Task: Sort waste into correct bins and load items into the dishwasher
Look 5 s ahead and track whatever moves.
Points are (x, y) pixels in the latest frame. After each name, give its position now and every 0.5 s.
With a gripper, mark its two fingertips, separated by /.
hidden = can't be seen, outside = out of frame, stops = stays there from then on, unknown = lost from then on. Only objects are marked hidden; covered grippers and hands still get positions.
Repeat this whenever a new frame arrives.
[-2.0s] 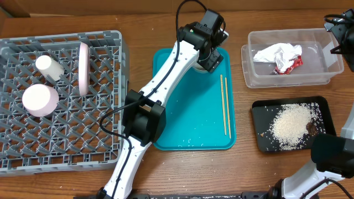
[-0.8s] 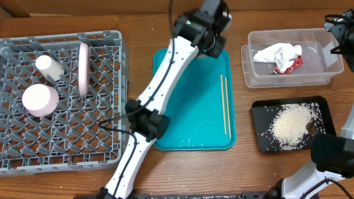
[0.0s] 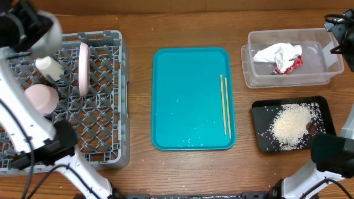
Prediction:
white bowl: (46, 34) (27, 79) (29, 113) (31, 119) (38, 111) (38, 115) (37, 121) (33, 132) (34, 141) (35, 144) (35, 144)
robot's left gripper: (53, 24)/(53, 24) (21, 64)/(21, 64) (25, 103)/(25, 103) (20, 109)/(20, 109) (26, 105)/(26, 105) (22, 106)/(22, 105) (26, 111)/(26, 111) (24, 125)/(17, 116) outside (6, 102)/(6, 100) (54, 65)/(67, 50)

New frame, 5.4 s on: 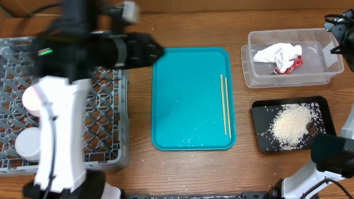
wooden chopstick: (223, 104) (223, 104) (223, 104) (223, 104) (223, 104) (224, 104) (225, 104) (221, 105) (218, 108) (171, 90) (123, 73)
robot's left gripper: (146, 56)/(163, 53) (210, 80)/(220, 79) (213, 92)/(220, 92) (215, 90)/(222, 90) (219, 91)/(224, 91) (216, 95)/(221, 94) (216, 94)/(220, 94) (218, 97)/(224, 98) (221, 97)/(221, 97) (184, 73)/(184, 73) (123, 60)/(123, 60)

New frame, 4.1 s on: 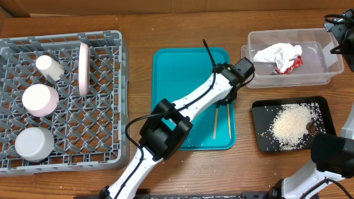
wooden chopstick: (217, 109) (160, 86) (119, 73) (103, 72) hidden hidden hidden hidden hidden hidden hidden
robot's left gripper: (217, 99)/(217, 99) (165, 68)/(165, 68) (119, 59)/(119, 59) (105, 59)/(107, 59) (104, 61)/(115, 61) (166, 46)/(179, 44) (218, 86)/(232, 86) (215, 91)/(228, 91) (215, 89)/(229, 90) (215, 91)/(230, 92) (215, 95)/(229, 97)

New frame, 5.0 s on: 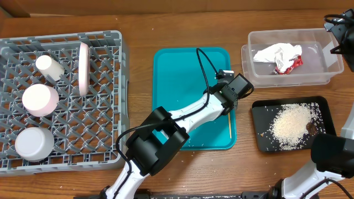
wooden chopstick: (228, 108) (222, 106) (212, 98) (171, 72) (113, 67) (111, 76) (112, 82) stops
robot's left gripper: (215, 95)/(229, 97) (221, 96)/(222, 97) (214, 86)/(214, 86) (164, 50)/(164, 50) (104, 53)/(104, 53) (99, 58)/(114, 58) (97, 35)/(127, 33) (75, 37)/(115, 35) (77, 135)/(118, 137) (76, 152)/(117, 157) (98, 111)/(134, 123)

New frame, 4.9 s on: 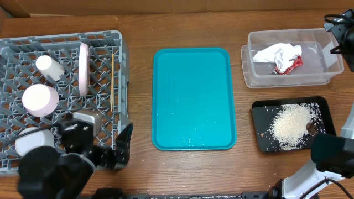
robot's left gripper: (94, 115)/(130, 124) (105, 109)/(137, 118) (97, 114)/(127, 113) (98, 118)/(127, 116) stops
robot's right gripper: (334, 32)/outside (334, 32)/outside (334, 32)/outside (334, 32)/outside (334, 32)/outside (334, 32)/outside outside (345, 65)/outside (299, 86)/(318, 101) (274, 104)/(296, 109) (276, 105)/(301, 108)

